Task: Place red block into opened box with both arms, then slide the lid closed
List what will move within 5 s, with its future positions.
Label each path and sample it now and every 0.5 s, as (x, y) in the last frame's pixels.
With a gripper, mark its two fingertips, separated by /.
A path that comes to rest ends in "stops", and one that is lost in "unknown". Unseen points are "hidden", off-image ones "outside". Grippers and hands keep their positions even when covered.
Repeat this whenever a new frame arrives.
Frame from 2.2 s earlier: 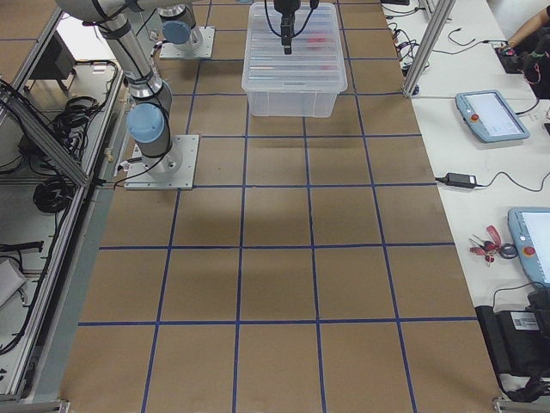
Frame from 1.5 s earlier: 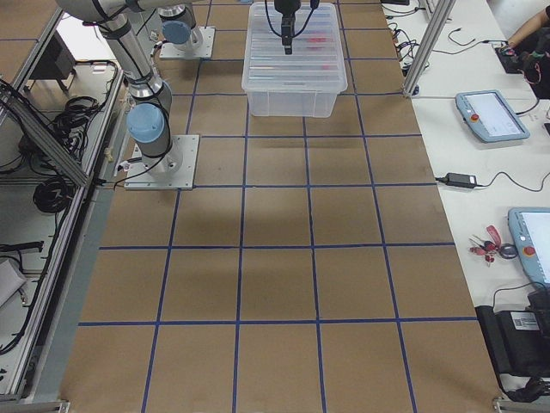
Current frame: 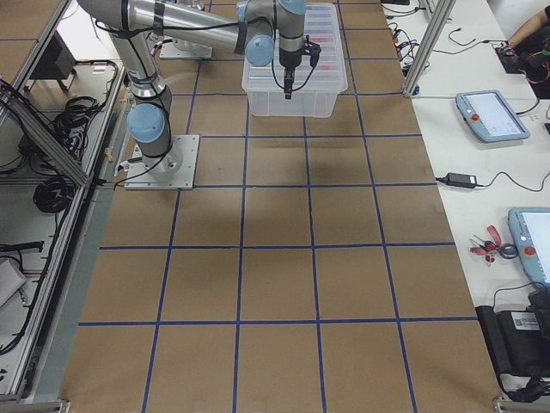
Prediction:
clear plastic box lid: (294, 46) (295, 49) (295, 53) (296, 57) (296, 62) (295, 68) (295, 71) stops
black gripper: (288, 99)/(288, 93) (291, 106)/(291, 100) (293, 113)/(293, 107) (296, 119)/(296, 113) (298, 124)/(298, 118) (300, 129)/(300, 123) (300, 133)/(300, 127) (300, 133)/(300, 127) (298, 118)/(298, 112) (295, 90)/(295, 84) (291, 64)/(291, 58)

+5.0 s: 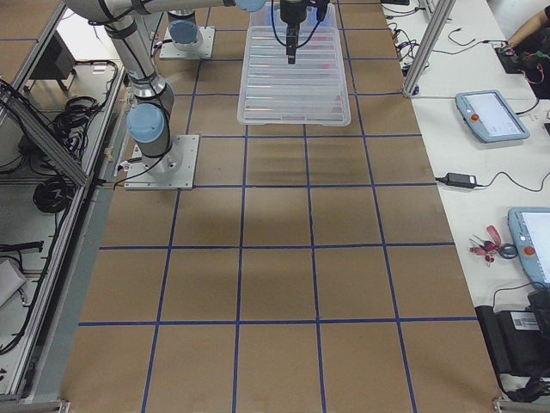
black gripper: (291, 64)/(291, 58) (291, 64)/(291, 58) (291, 64)/(291, 58) (291, 64)/(291, 58) (291, 64)/(291, 58) (291, 65)/(291, 59) (292, 65)/(292, 59) (292, 66)/(292, 60) (291, 83)/(291, 77) (288, 115)/(288, 108) (285, 143)/(286, 136)

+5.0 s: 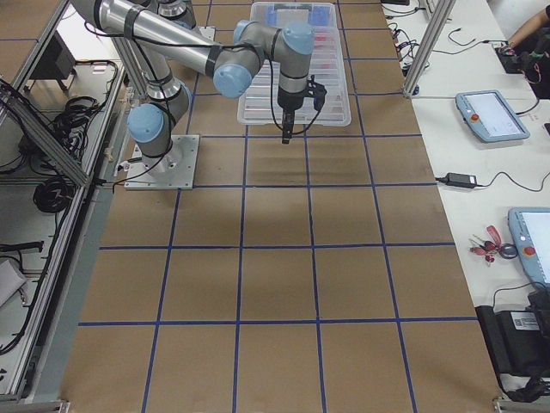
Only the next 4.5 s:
clear plastic box lid: (294, 74) (294, 68) (294, 62) (294, 55) (294, 50) stops
black gripper: (285, 144)/(286, 137) (287, 137)/(287, 131) (288, 131)/(288, 125) (289, 125)/(289, 119) (290, 118)/(290, 112) (291, 107)/(291, 101) (293, 86)/(293, 80) (288, 74)/(288, 68) (285, 69)/(285, 63) (285, 68)/(285, 62)

